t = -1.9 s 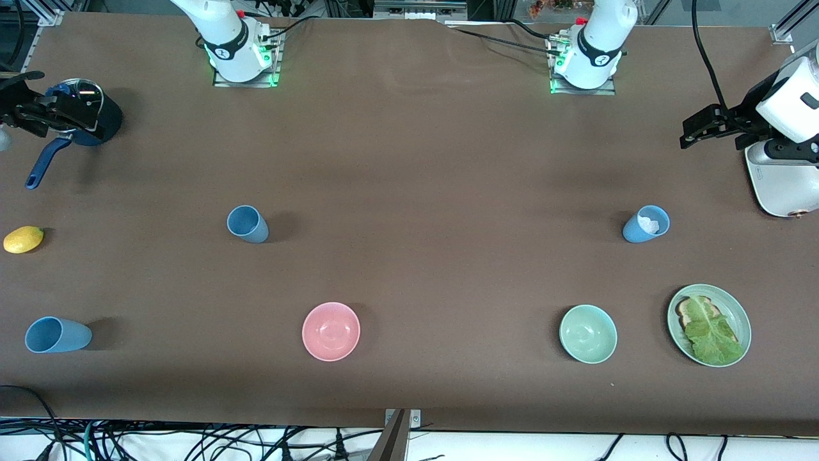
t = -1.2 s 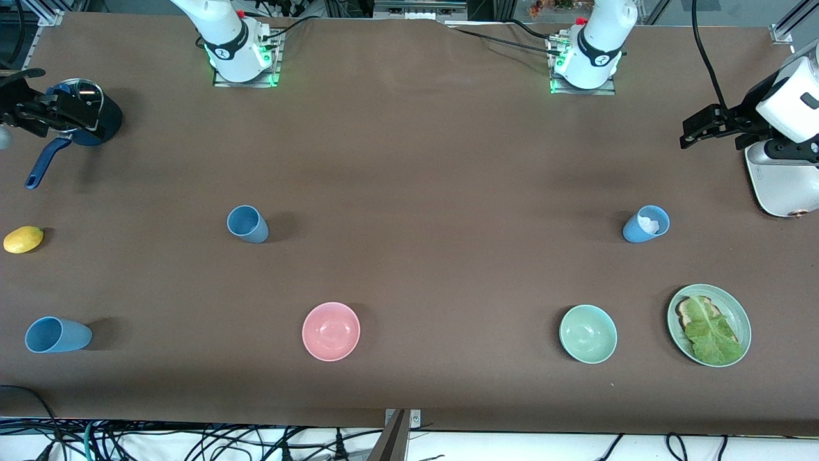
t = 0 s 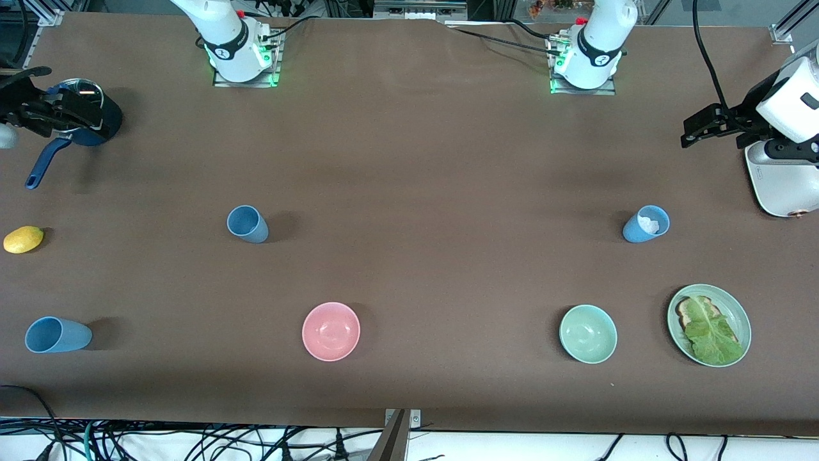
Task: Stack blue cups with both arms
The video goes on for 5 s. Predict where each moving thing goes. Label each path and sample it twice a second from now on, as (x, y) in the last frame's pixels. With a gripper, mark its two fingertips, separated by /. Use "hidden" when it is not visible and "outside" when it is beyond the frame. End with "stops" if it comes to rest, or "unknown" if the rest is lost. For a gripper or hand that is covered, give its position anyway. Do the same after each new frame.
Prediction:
blue cup with white contents: (646, 224) (646, 224) (646, 224) (646, 224) (646, 224) (646, 224) (649, 223) (652, 224) (632, 224) (549, 217) (475, 214)
robot's left gripper: (684, 142)/(736, 143) (684, 142)/(736, 143) (683, 141)/(735, 142) (714, 174)/(764, 175) (694, 208)/(734, 212) (668, 218)/(700, 221) (664, 223)/(688, 225) (671, 227)/(675, 227) (663, 228)/(665, 228) (578, 223)/(580, 223) (474, 206)/(477, 206)

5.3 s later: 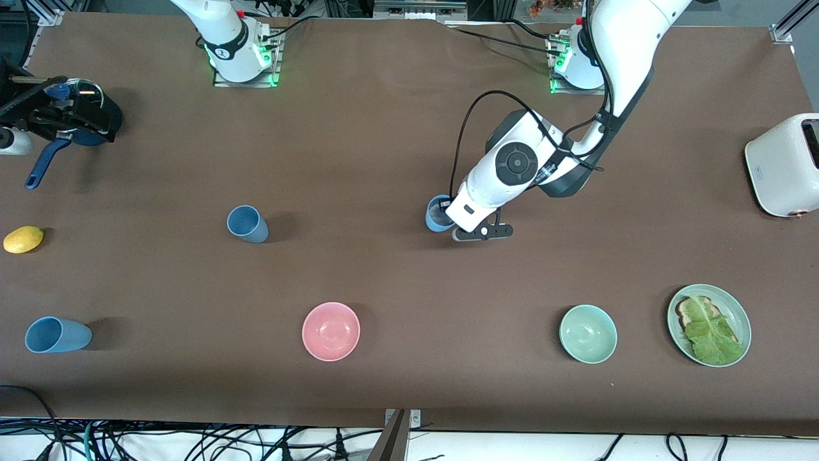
robot's left gripper: (454, 211)/(456, 211) (450, 219)/(452, 219) (443, 216)/(462, 216) (471, 199)/(511, 196) (582, 206)/(629, 205) (653, 170)/(704, 172) (671, 156)/(722, 159) (676, 161)/(726, 163) (675, 155)/(725, 157) stops
robot's right gripper: (57, 136)/(111, 137) (61, 139)/(114, 141) (61, 139)/(114, 141) (62, 140)/(115, 142) (77, 161)/(128, 162) (126, 215)/(174, 212) (160, 237)/(205, 233) (190, 248)/(229, 245) (200, 228)/(235, 225) (203, 223)/(234, 220) (213, 222)/(231, 220)

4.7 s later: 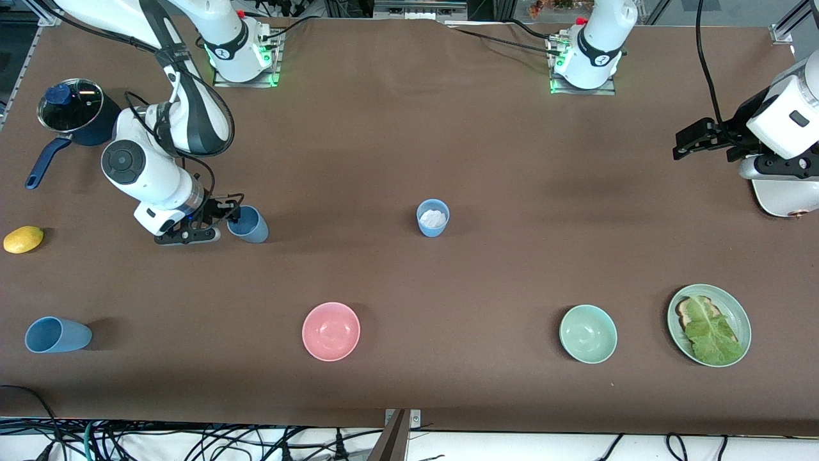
empty blue cup: (247, 224) (247, 224) (249, 219) (251, 215) (260, 210) (332, 195) (396, 188) (426, 190) (429, 196) (433, 202) (434, 206)
robot's right gripper: (208, 222)/(233, 220) (215, 222)/(230, 221) (221, 223)/(225, 222) (225, 224)/(227, 224) (232, 209)/(234, 209) (298, 192)/(300, 192) (379, 181)/(381, 181) (412, 187)/(414, 187) (416, 193)/(418, 193) stops

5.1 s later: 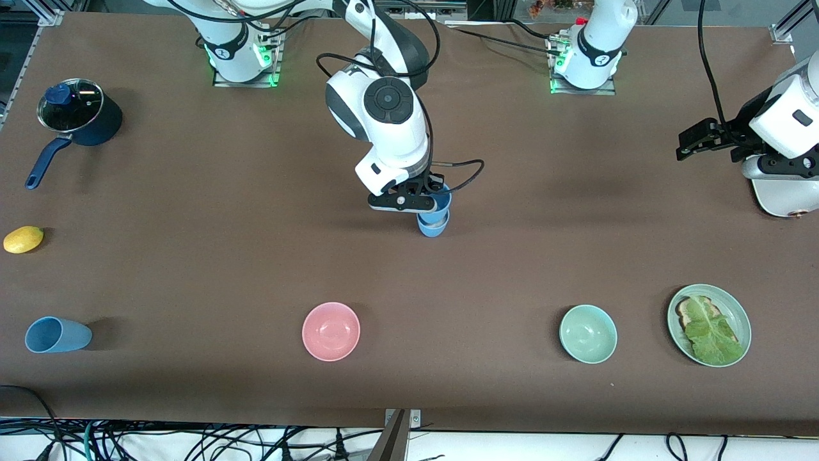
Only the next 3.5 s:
robot's right gripper: (414, 197)/(417, 197) (407, 198)/(424, 199) (354, 204)/(396, 207) (233, 183)/(279, 182) (121, 160)/(170, 156) (97, 143)/(147, 140) (90, 145)/(140, 144) (91, 148)/(141, 147)

